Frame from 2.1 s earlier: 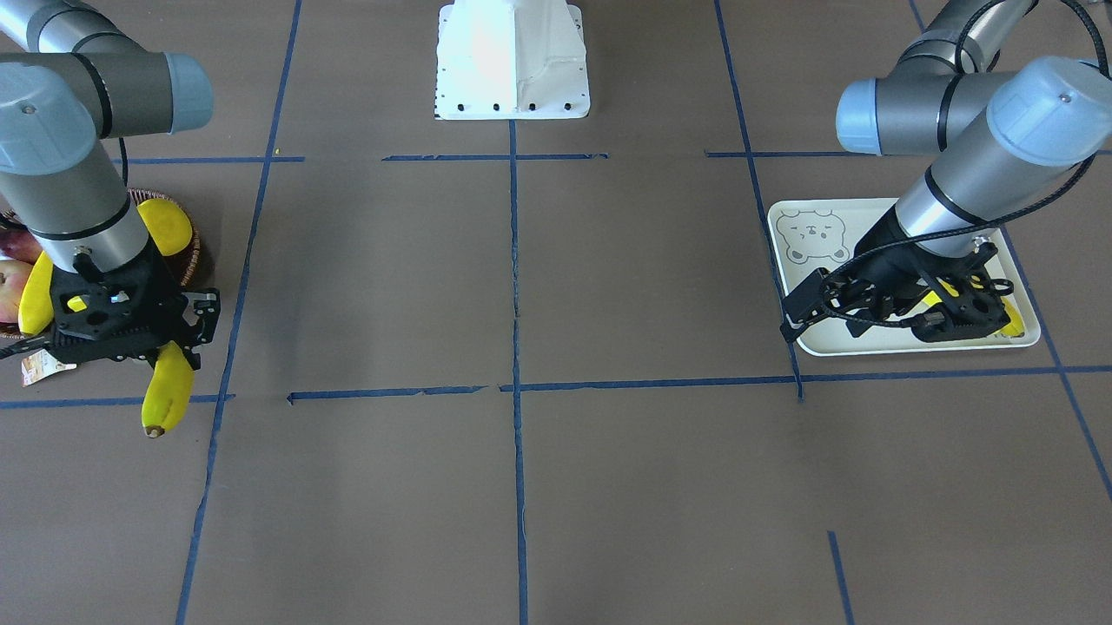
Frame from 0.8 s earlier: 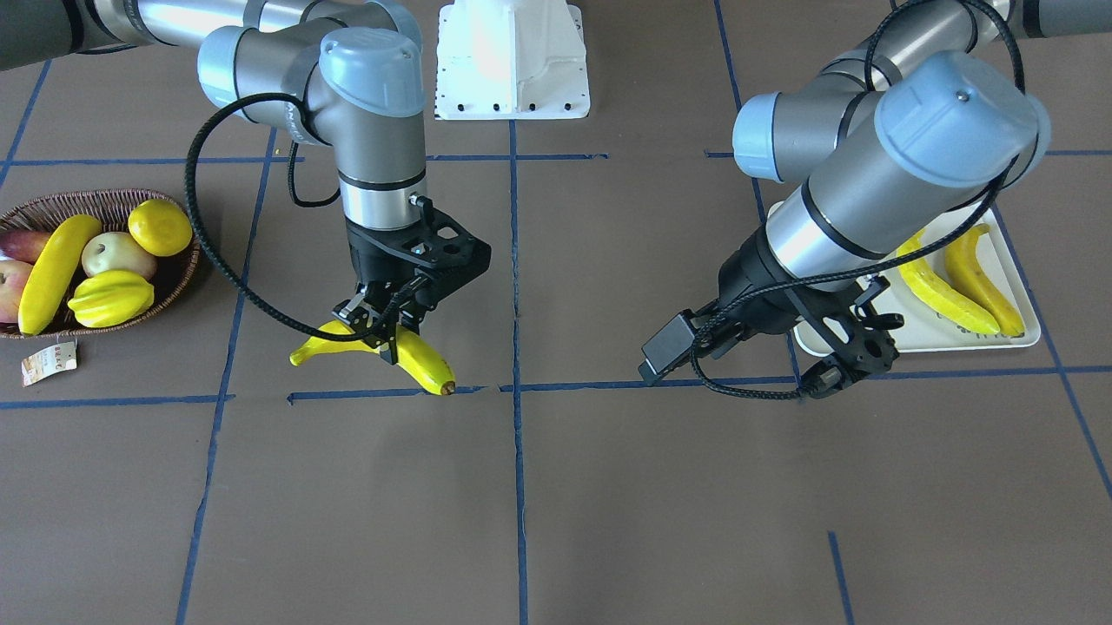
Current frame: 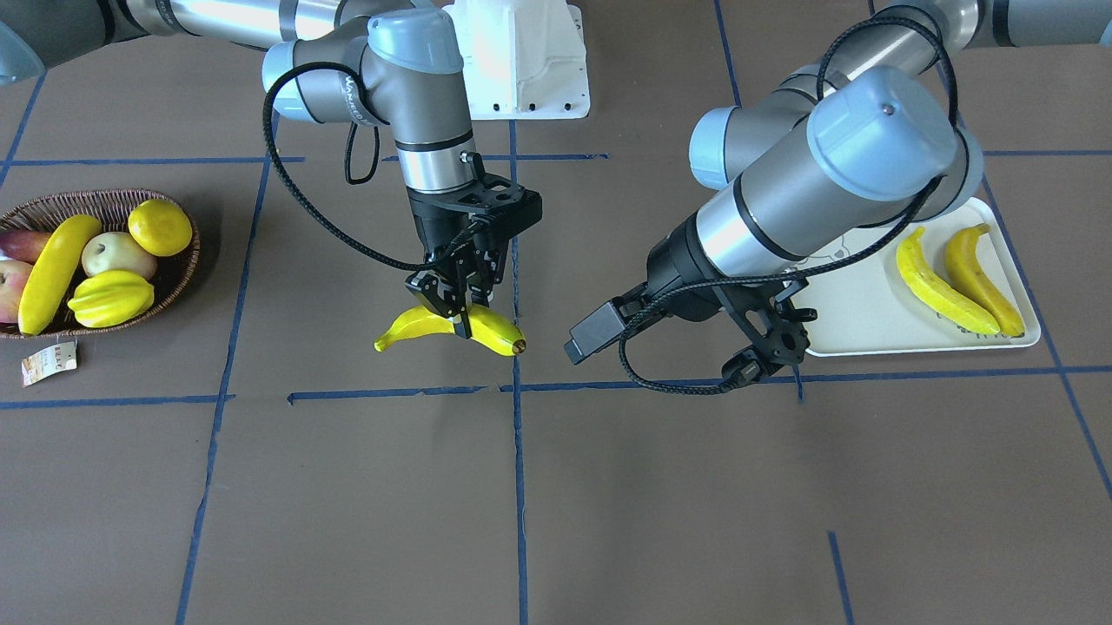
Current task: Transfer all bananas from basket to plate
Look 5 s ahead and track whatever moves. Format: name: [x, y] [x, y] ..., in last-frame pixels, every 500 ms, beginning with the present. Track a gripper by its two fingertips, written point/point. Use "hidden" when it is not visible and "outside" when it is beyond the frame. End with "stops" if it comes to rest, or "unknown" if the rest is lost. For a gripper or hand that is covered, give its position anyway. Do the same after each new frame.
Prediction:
slender yellow banana: [453, 325] [457, 321] [462, 318] [466, 316] [467, 316] stops
robot's left gripper: [631, 328]/[574, 356] [592, 323]/[531, 348] [581, 329]/[518, 348] [569, 322]/[509, 338] [556, 320]/[509, 333] [552, 321]/[509, 332] [548, 320]/[507, 330] [543, 321]/[508, 329] stops
robot's right gripper: [482, 324]/[465, 336] [489, 321]/[472, 333] [494, 317]/[478, 329] [496, 316]/[481, 327] [497, 315]/[482, 327] [498, 314]/[483, 326] [499, 313]/[484, 325] [501, 311]/[486, 322] [502, 309]/[487, 321] [508, 303]/[485, 321] [521, 276]/[475, 311]

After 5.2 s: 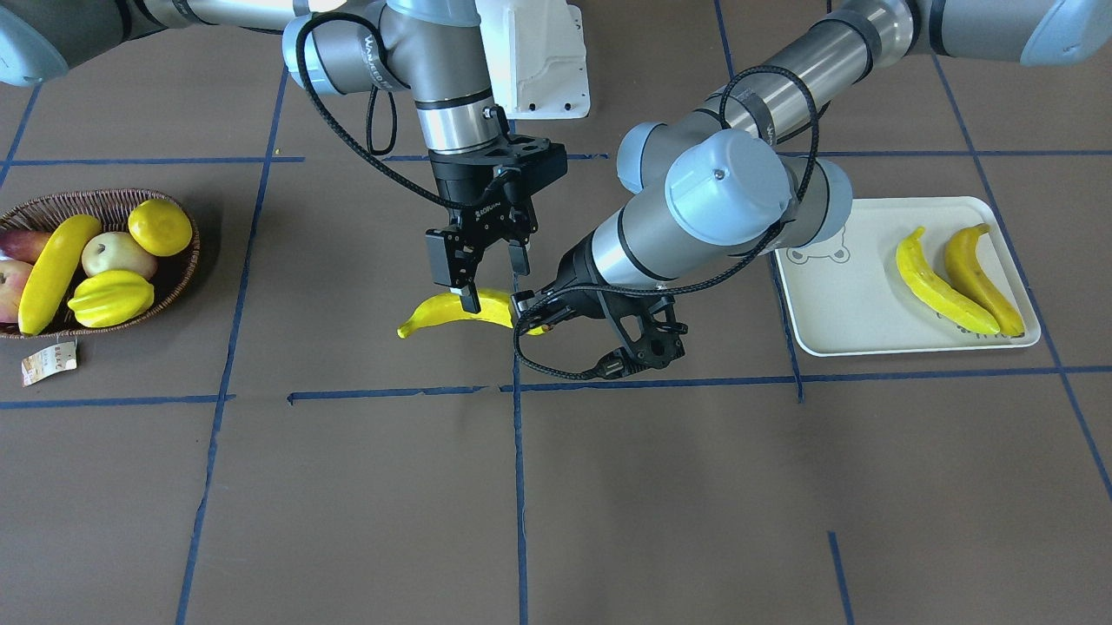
slender yellow banana: [473, 309] [608, 323] [721, 324] [789, 299] [858, 275] [905, 259] [892, 265] [879, 272] [869, 278] stops
robot's left gripper: [545, 326]/[521, 332] [640, 352]/[618, 359] [819, 350]/[803, 356] [893, 331]/[878, 331] [940, 307]/[927, 303] [959, 278]/[945, 271] [962, 276]/[937, 266] [995, 300]/[944, 291] [998, 293]/[926, 297] [912, 292]/[841, 296] [891, 293]/[821, 296]
robot's right gripper: [521, 267]/[474, 302] [481, 260]/[427, 302] [372, 306]/[299, 348] [297, 326]/[213, 369] [289, 331]/[204, 374] [286, 332]/[201, 374] [285, 332]/[200, 374] [286, 332]/[201, 372] [265, 324]/[180, 362] [130, 284]/[38, 311] [39, 275]/outside

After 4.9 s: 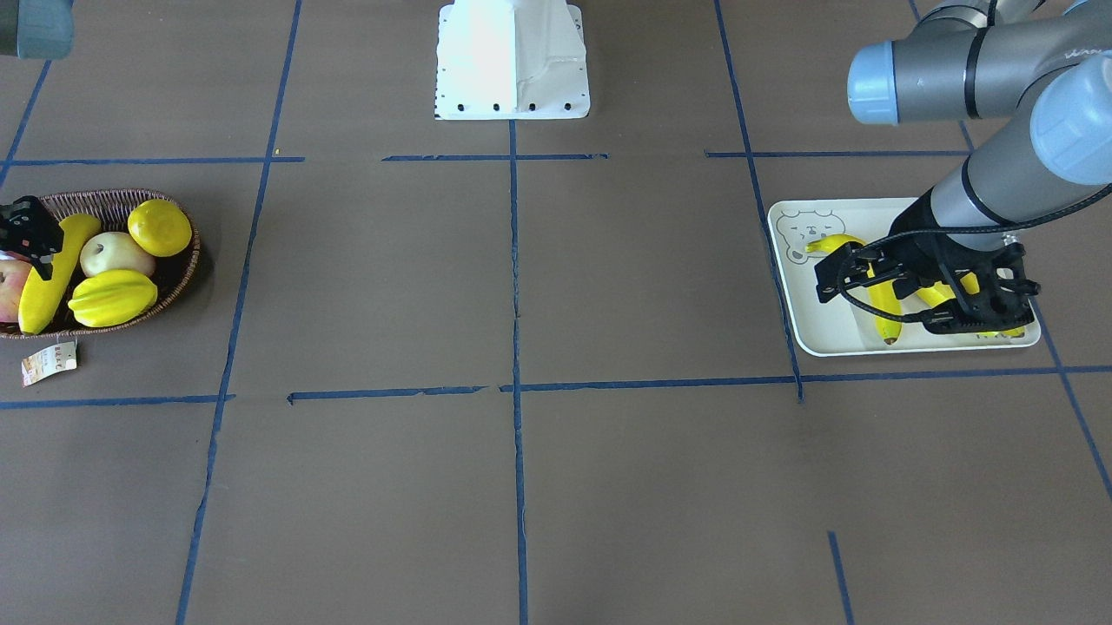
thick yellow banana: [54, 271] [54, 271] [54, 271] [53, 271] [50, 272] hidden hidden hidden hidden [214, 328] [276, 329]
robot's left gripper: [892, 293]/[823, 296] [890, 292]/[820, 294] [890, 289]/[820, 292] [888, 291]/[819, 293] [881, 291]/[812, 293] [876, 290]/[807, 292] [872, 290]/[803, 292] [867, 290]/[799, 292] [855, 295]/[787, 296] [816, 313]/[754, 315] [751, 328]/[695, 333]
robot's right gripper: [47, 275]/outside [51, 272]/outside [78, 274]/[7, 270] [85, 276]/[22, 273] [77, 275]/[21, 273] [72, 277]/[25, 275] [70, 277]/[31, 276] outside [32, 275]/outside [168, 306]/[123, 317] [300, 341]/[264, 352]

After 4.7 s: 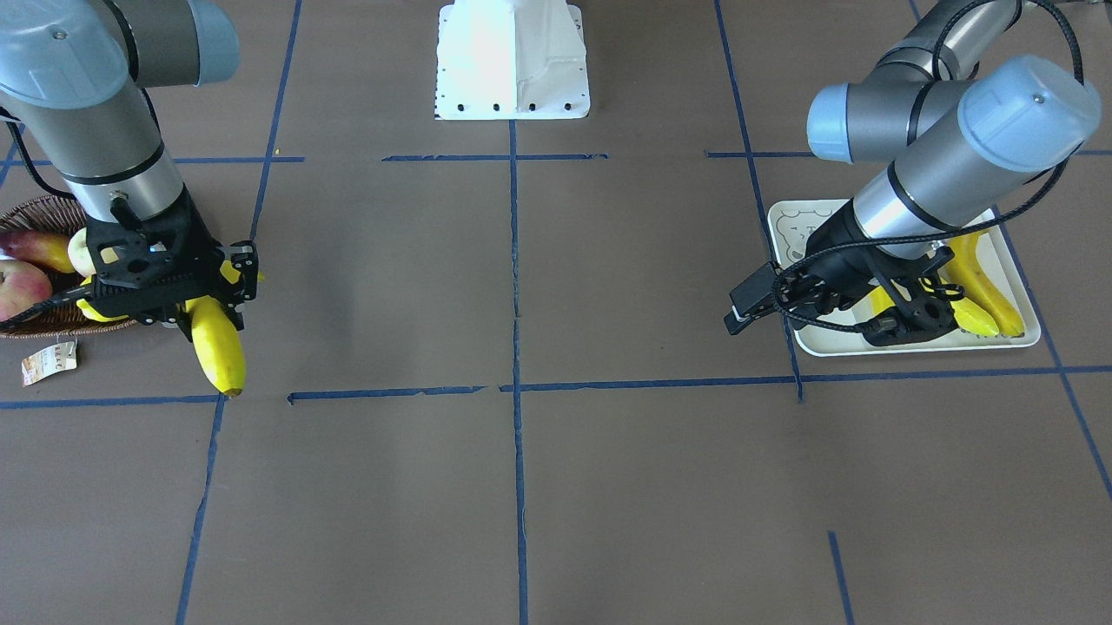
thick yellow banana: [214, 328] [335, 330] [413, 316] [463, 304] [508, 294] [518, 291] [521, 289] [523, 289] [523, 291] stops
robot's left gripper: [791, 324]/[732, 328] [717, 330]/[661, 335] [644, 327]/[586, 332] [594, 322]/[533, 328] [570, 314]/[509, 317] [555, 320]/[496, 324] [539, 323]/[498, 326] [531, 325]/[506, 327] [534, 326]/[509, 328] stops
robot's right gripper: [235, 324]/[194, 334] [357, 338]/[325, 349] [441, 319]/[411, 331] [506, 302]/[475, 316] [533, 291]/[502, 307] [541, 287]/[509, 303] [543, 286]/[511, 302] [542, 287]/[511, 302] [547, 279]/[489, 308] [507, 283]/[440, 316] [482, 288]/[415, 321]

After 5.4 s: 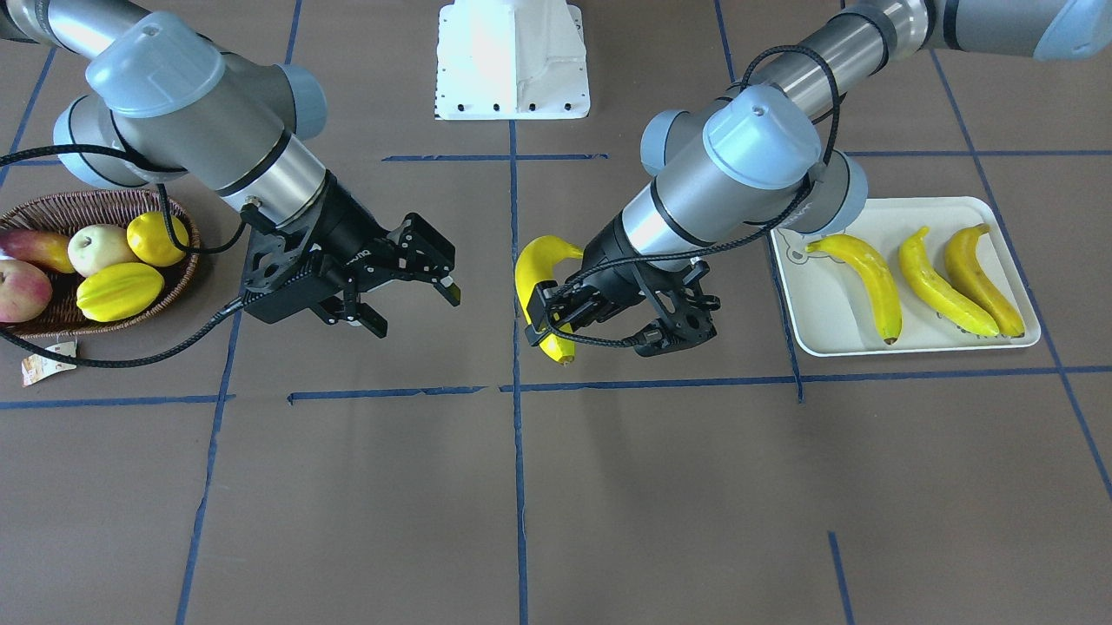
thick yellow banana: [539, 295] [666, 306] [732, 303] [806, 288] [824, 277] [820, 278] [826, 285] stops
robot's left gripper: [555, 337]/[531, 340] [687, 349]/[669, 357] [792, 337]/[777, 351] [855, 319]/[839, 332] [847, 309]/[830, 322] [843, 305]/[820, 319] [919, 312]/[865, 329] [1068, 307]/[995, 308] outside outside outside
robot's right gripper: [454, 302]/[387, 331] [364, 348]/[294, 365] [280, 379]/[201, 394] [267, 384]/[187, 399] [275, 384]/[197, 399] [288, 381]/[210, 397] [277, 386]/[198, 403] [155, 412]/[67, 433] outside outside outside

